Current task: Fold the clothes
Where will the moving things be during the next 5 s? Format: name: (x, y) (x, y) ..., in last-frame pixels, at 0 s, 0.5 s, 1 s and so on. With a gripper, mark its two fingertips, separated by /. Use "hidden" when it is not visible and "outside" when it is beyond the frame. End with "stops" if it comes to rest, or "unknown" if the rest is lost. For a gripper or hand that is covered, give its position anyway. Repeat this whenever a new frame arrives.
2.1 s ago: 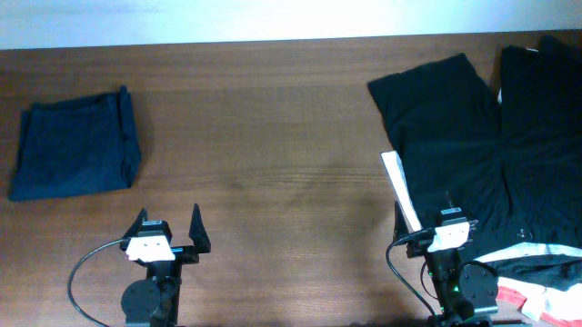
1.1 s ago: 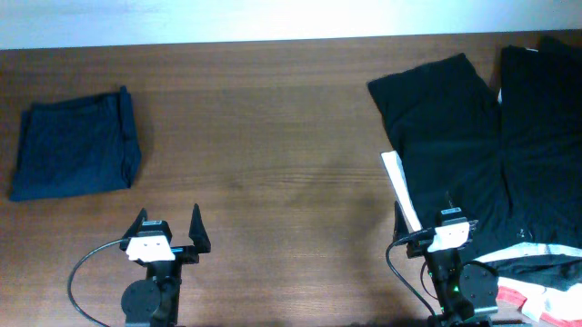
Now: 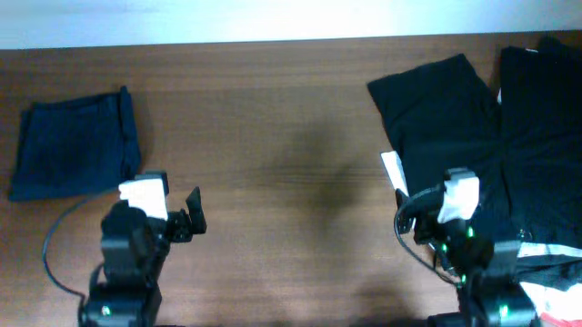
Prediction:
black shorts: (496, 154) (496, 154) (485, 153) (429, 145) (393, 141) (388, 141) (376, 146) (282, 154) (261, 156) stops
white garment: (473, 191) (473, 191) (473, 191) (473, 191) (472, 191) (469, 191) (468, 191) (460, 187) (466, 186) (479, 187) (496, 189)
large dark garment: (518, 173) (518, 173) (518, 172) (515, 170) (512, 168) (508, 168) (507, 168) (507, 168) (513, 164) (522, 165) (535, 173)
robot's left gripper: (145, 192)/(195, 188) (152, 179)/(199, 175) (152, 179)/(200, 175) (152, 175)/(199, 171) (172, 171)/(217, 170) (278, 223)/(314, 218) (331, 246)/(331, 246) (122, 168)/(132, 158) (175, 195)/(203, 177) (189, 201)/(219, 187) (188, 206)/(219, 191)
robot's right gripper: (398, 191)/(445, 184) (373, 103)/(408, 99) (392, 120)/(393, 120) (277, 99)/(280, 98) (354, 127)/(399, 122) (450, 139)/(497, 152) (449, 139)/(496, 153) (448, 142)/(489, 154) (384, 193)/(384, 193) (506, 253)/(506, 253) (394, 145)/(423, 151)

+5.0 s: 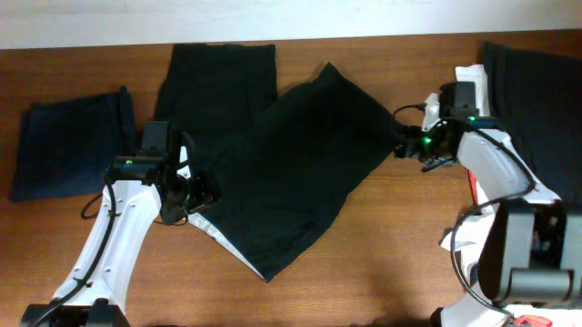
black shorts: (262, 156) (262, 157) (305, 170) (301, 163) (287, 154) (286, 154) (286, 154) (292, 151) (307, 148) (319, 156) (321, 153)
robot's left gripper: (188, 206)/(219, 191) (188, 207)/(219, 192) (196, 203)/(223, 189) (195, 136)/(195, 136) (182, 220)/(217, 196) (213, 268)/(244, 233) (218, 270)/(225, 250) (214, 261)/(214, 261) (221, 234)/(221, 234) (202, 212)/(202, 212) (193, 170)/(193, 170)
robot's right gripper: (394, 145)/(423, 151) (403, 148)/(403, 148) (461, 216)/(461, 216) (433, 212)/(434, 212) (414, 205)/(417, 206) (412, 201)/(417, 202) (412, 201)/(417, 202) (416, 204)/(416, 204) (490, 205)/(490, 206) (446, 119)/(446, 119) (406, 78)/(407, 78)

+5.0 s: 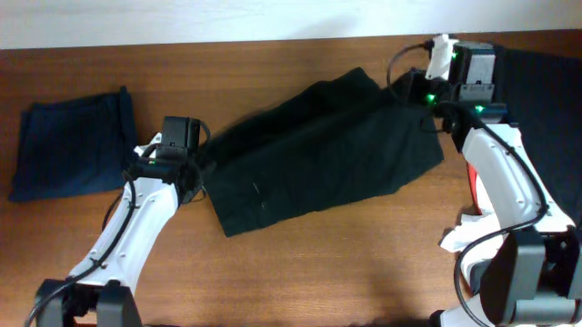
black shorts: (321, 153) (312, 147) (309, 151) (306, 156) (295, 163) (283, 170) (270, 177) (284, 174) (282, 182) (282, 182) (292, 185)
robot's left gripper: (193, 170)/(193, 170) (186, 159)/(186, 158) (177, 198)/(208, 170) (223, 186)/(223, 185) (183, 192)/(184, 192) (180, 182)/(181, 182) (178, 181)/(178, 181) (242, 153)/(242, 153) (272, 151)/(285, 148) (230, 120)/(245, 116) (216, 211)/(235, 206)
robot's right gripper: (406, 78)/(407, 78) (380, 59)/(382, 59) (384, 119)/(422, 125) (393, 149)/(418, 153) (332, 169)/(334, 168) (250, 239)/(251, 237) (350, 170)/(354, 169) (340, 191)/(343, 190) (346, 202)/(360, 200) (315, 174)/(328, 172) (344, 195)/(360, 192)

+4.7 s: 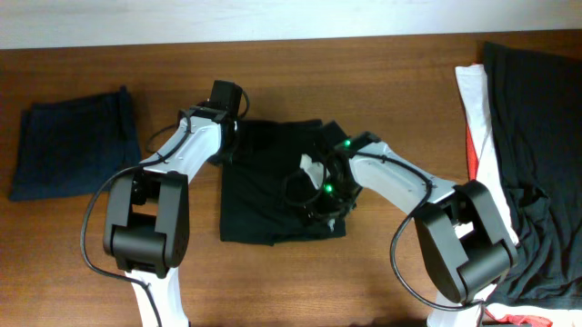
black shorts: (282, 182) (299, 188) (303, 189) (265, 177) (123, 141) (91, 141) (85, 149) stops
robot's left gripper: (226, 148)/(244, 143) (231, 196)/(253, 190) (250, 146)/(282, 151) (251, 157)/(252, 157) (111, 98)/(112, 98) (19, 121)/(35, 115) (41, 125)/(87, 104) (160, 168)/(207, 165) (138, 195)/(193, 192) (133, 234)/(189, 228) (133, 234)/(189, 228)
robot's right gripper: (303, 222)/(316, 219) (369, 147)/(390, 144) (369, 143)/(394, 140) (371, 144)/(396, 140) (399, 145)/(424, 145) (399, 147)/(425, 147) (386, 147)/(430, 147) (382, 181)/(428, 185) (407, 167)/(459, 166) (413, 218)/(463, 218) (432, 219)/(487, 221)

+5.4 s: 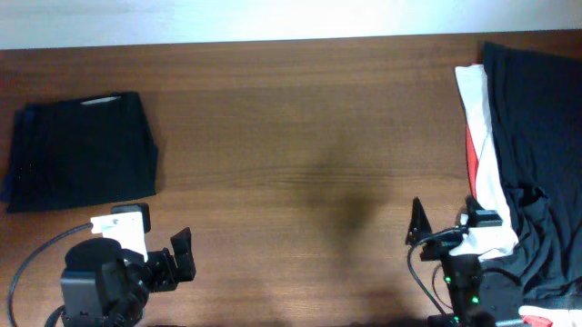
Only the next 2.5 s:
robot's left gripper: (134, 235)/(189, 229) (134, 235)/(189, 229) (134, 235)/(189, 229) (139, 236)/(191, 231) (153, 207)/(203, 207) (154, 207)/(203, 207)
robot's right gripper: (416, 200)/(466, 198) (402, 201)/(451, 194) stops

